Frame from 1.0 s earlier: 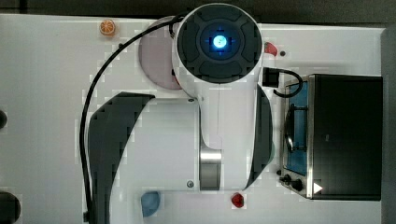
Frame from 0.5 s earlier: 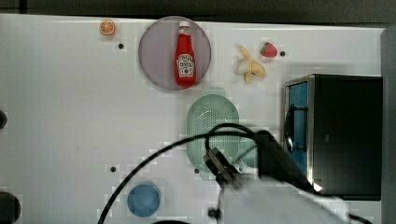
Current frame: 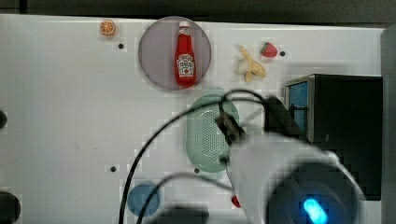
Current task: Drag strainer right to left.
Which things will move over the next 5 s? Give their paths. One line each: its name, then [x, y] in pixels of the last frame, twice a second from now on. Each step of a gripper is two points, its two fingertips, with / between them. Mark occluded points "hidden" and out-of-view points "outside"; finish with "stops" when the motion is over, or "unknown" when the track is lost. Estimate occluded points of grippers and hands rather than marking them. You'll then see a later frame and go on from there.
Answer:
green oval strainer: [212, 133] [212, 133] [212, 133] [209, 133] [202, 132] [184, 130] [167, 131] [149, 128] [126, 121] [107, 123] [83, 125]
gripper: [254, 167]/[227, 129] [219, 162]/[206, 134] [212, 150]/[206, 123] [208, 150]/[205, 125] [191, 151]/[188, 126] [167, 148]/[163, 123] [151, 153]/[150, 128] [133, 142]/[131, 118] [113, 144]/[111, 119] [88, 143]/[89, 118] [65, 145]/[67, 120]

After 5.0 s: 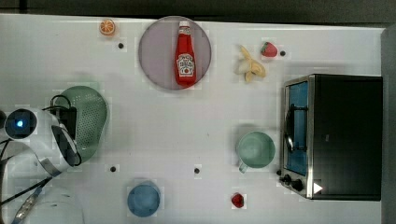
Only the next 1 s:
gripper: [65, 145]/[66, 120] [66, 158]/[66, 133] [65, 145]/[54, 113]

